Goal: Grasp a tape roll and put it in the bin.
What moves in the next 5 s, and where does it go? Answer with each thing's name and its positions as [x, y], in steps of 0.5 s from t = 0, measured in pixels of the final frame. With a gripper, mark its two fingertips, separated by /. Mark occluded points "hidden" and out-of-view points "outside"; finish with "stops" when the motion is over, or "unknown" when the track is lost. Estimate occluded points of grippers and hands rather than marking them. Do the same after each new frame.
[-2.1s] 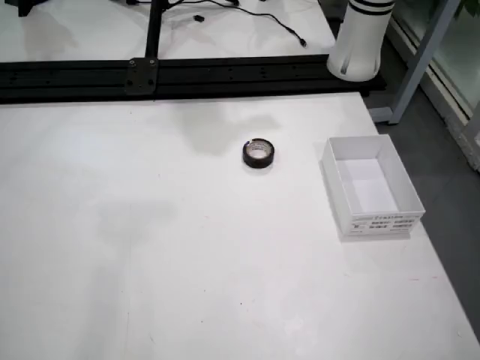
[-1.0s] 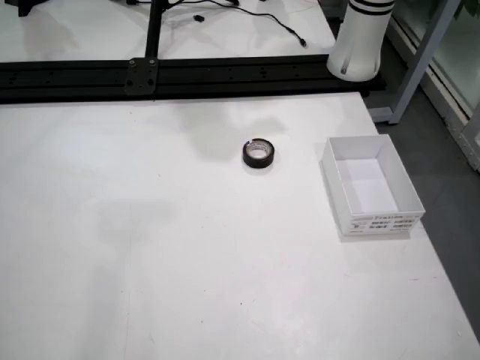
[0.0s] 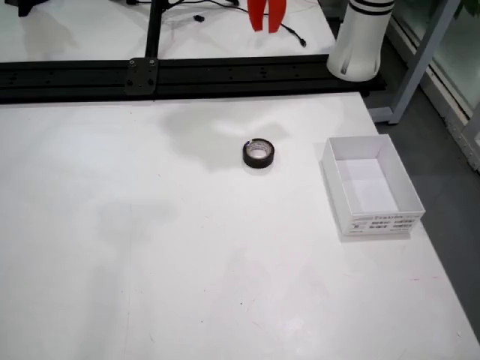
black tape roll: [258, 153] [258, 153] [258, 153] [258, 153] [258, 154] [258, 155] [257, 163] [258, 162] [260, 154] [290, 134] [333, 122]
red robot gripper: [258, 30]/[273, 32] [254, 70]/[268, 75] [254, 104]/[267, 111] [256, 125]/[269, 132] [258, 141]/[271, 148] [259, 156]/[272, 163] [259, 166]/[269, 173] [261, 164]/[269, 170] [264, 153]/[271, 159] [295, 131]/[305, 136] [340, 118]/[353, 123]

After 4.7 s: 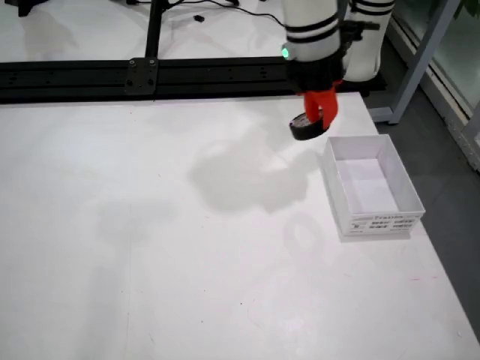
black tape roll: [309, 126] [349, 119] [364, 139] [374, 157] [374, 174] [373, 186] [374, 191] stops
red robot gripper: [314, 122]/[325, 128] [358, 115]/[371, 120] [372, 138]/[385, 141] [381, 157]/[394, 160] [378, 170]/[393, 172] [371, 170]/[387, 171] [369, 158]/[378, 158] [350, 119]/[354, 118] [270, 30]/[274, 31] outside outside

